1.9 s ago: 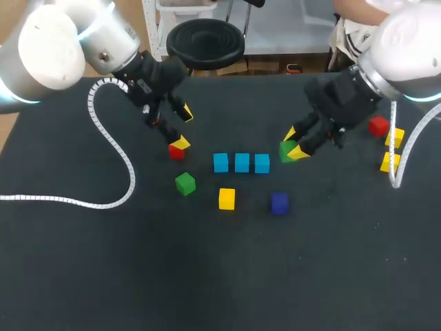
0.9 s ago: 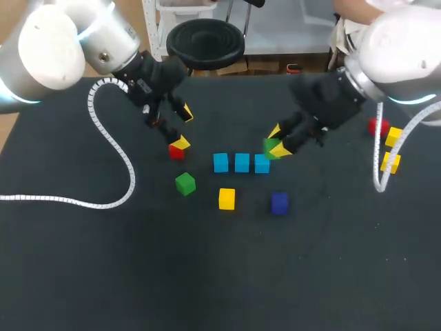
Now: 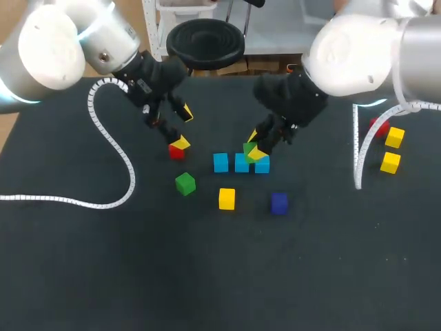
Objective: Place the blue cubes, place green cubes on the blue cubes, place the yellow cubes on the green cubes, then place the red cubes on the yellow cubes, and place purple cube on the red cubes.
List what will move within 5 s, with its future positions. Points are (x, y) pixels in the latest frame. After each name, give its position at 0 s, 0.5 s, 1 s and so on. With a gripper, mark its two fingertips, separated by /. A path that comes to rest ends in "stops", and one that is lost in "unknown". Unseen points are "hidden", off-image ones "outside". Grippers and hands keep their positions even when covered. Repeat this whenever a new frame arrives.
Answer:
green cube: (252, 152) (254, 156) (257, 160) (259, 158) (260, 158) (258, 157) (257, 156) stops
robot's right gripper: (252, 156)/(252, 147) (259, 161)/(258, 152) (259, 165)/(258, 155) (257, 157)/(257, 147) (261, 164)/(260, 154) (258, 160)/(257, 150) (257, 160)/(256, 150) stops

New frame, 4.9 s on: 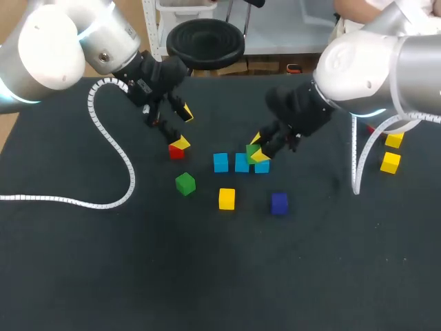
robot's left gripper: (189, 120)/(185, 145) (189, 120)/(185, 145) (189, 120)/(185, 145) (189, 120)/(185, 145) (189, 120)/(185, 145) (189, 120)/(185, 145) (189, 120)/(185, 145) (176, 118)/(175, 144) (132, 143)/(144, 166) (153, 160)/(165, 192) (155, 167)/(173, 193)
robot's right gripper: (255, 158)/(254, 149) (257, 164)/(255, 143) (273, 158)/(271, 129) (295, 163)/(293, 130) (309, 170)/(306, 136) (321, 159)/(311, 128) (310, 151)/(299, 123) stops

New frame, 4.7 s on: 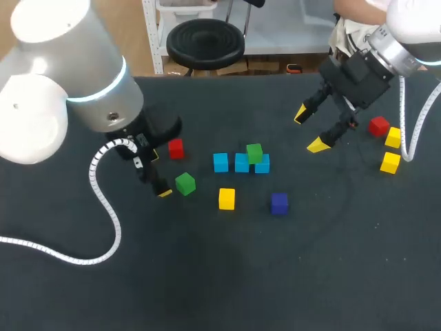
green cube: (185, 184) (185, 184) (185, 184) (185, 184) (184, 182) (182, 174) (182, 174) (182, 181) stops
robot's left gripper: (153, 160)/(165, 192) (154, 173)/(175, 198) (163, 167)/(184, 191) (164, 168)/(185, 189) (172, 171)/(192, 192) (178, 173)/(185, 181) (186, 173)/(187, 183) (185, 178)/(185, 188) (185, 176)/(186, 200) (175, 170)/(180, 195) (173, 166)/(178, 190)

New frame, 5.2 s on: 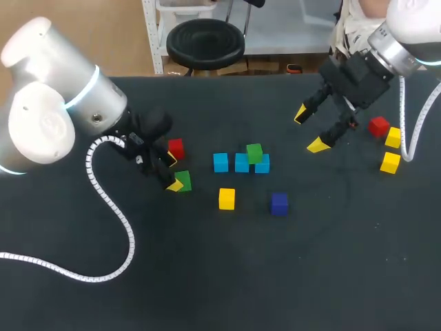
green cube: (183, 181) (183, 181) (182, 177) (184, 174) (198, 166) (209, 157) (213, 156) (217, 154) (223, 154) (228, 154) (234, 156)
robot's left gripper: (173, 165)/(178, 187) (176, 166)/(180, 187) (177, 172)/(179, 182) (179, 169)/(181, 179) (194, 160)/(195, 170) (205, 152)/(206, 162) (212, 149)/(212, 160) (212, 149)/(212, 159) (220, 145)/(221, 155) (221, 151)/(224, 161) (229, 151)/(232, 161)

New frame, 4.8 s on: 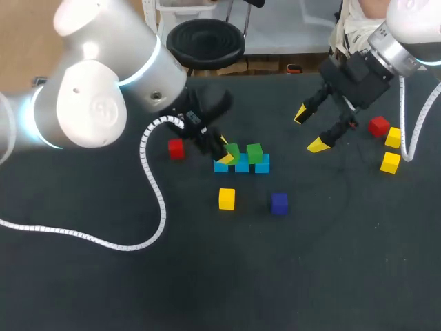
robot's left gripper: (225, 150)/(228, 160) (229, 155)/(232, 164) (227, 155)/(230, 165) (227, 153)/(230, 162) (227, 152)/(230, 162) (226, 150)/(229, 159) (226, 149)/(229, 158) (227, 149)/(230, 158) (226, 147)/(229, 157) (226, 147)/(229, 160) (223, 132)/(232, 159)

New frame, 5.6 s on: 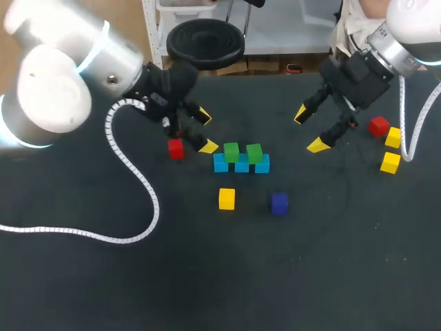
robot's left gripper: (207, 122)/(213, 148) (187, 113)/(193, 139) (182, 116)/(188, 141) (184, 115)/(187, 137) (179, 108)/(182, 130) stops
robot's right gripper: (310, 149)/(298, 122) (310, 149)/(298, 122) (310, 149)/(298, 122) (310, 149)/(298, 122) (310, 149)/(298, 122) (310, 149)/(298, 122) (310, 149)/(298, 122) (312, 151)/(299, 124) (352, 162)/(330, 136) (393, 180)/(367, 151) (398, 179)/(373, 148)

